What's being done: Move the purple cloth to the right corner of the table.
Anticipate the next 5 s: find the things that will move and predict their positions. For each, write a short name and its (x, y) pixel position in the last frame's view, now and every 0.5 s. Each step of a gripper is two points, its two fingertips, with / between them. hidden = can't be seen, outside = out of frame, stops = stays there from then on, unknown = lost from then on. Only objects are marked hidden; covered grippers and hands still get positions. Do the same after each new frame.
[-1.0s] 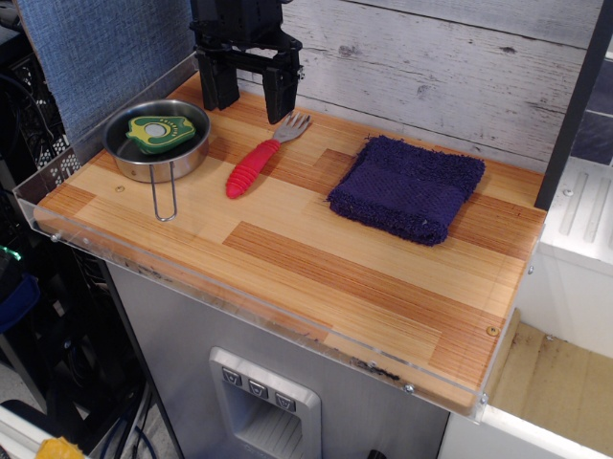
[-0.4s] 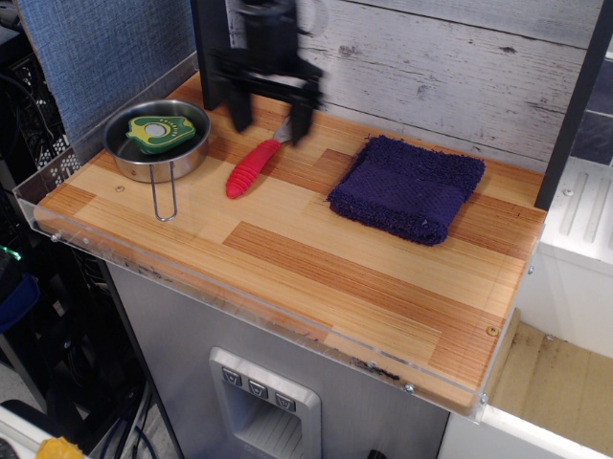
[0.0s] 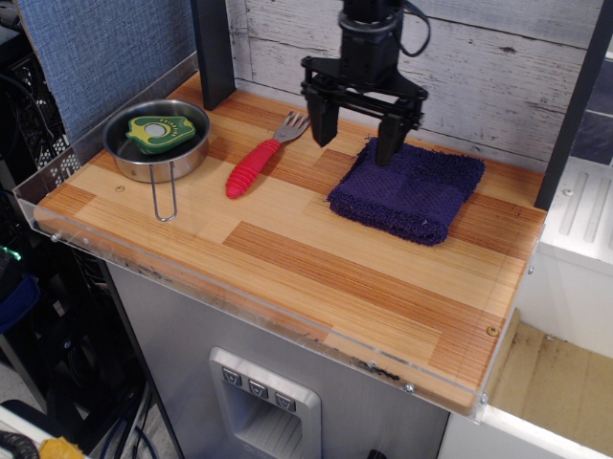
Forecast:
purple cloth: (407, 188) (407, 188) (407, 188) (409, 186) (410, 183) (400, 202) (386, 226) (375, 248) (362, 276) (355, 289) (351, 285)
black robot gripper: (322, 146)/(381, 165) (342, 161)/(400, 180) (363, 176)/(420, 195) (372, 180)/(428, 199) (373, 178)/(427, 197) (362, 195)/(416, 216) (347, 218)/(402, 241) (335, 241)/(392, 267) (321, 270)/(381, 296) (308, 287)/(368, 318) (284, 276)/(347, 310)

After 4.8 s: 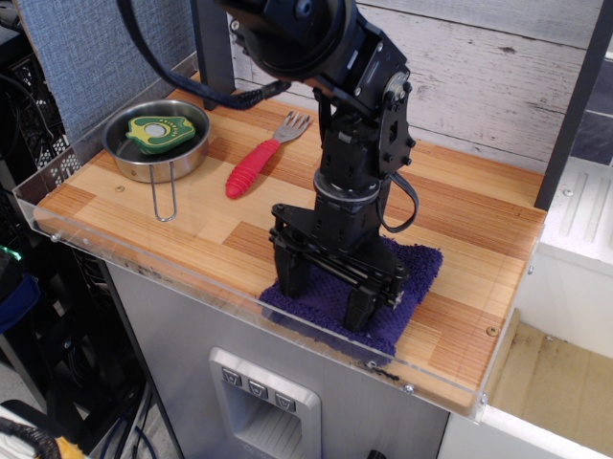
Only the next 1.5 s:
black robot gripper: (290, 296)/(352, 330) (276, 245)/(340, 281) (278, 214)/(343, 247) (278, 202)/(344, 234)

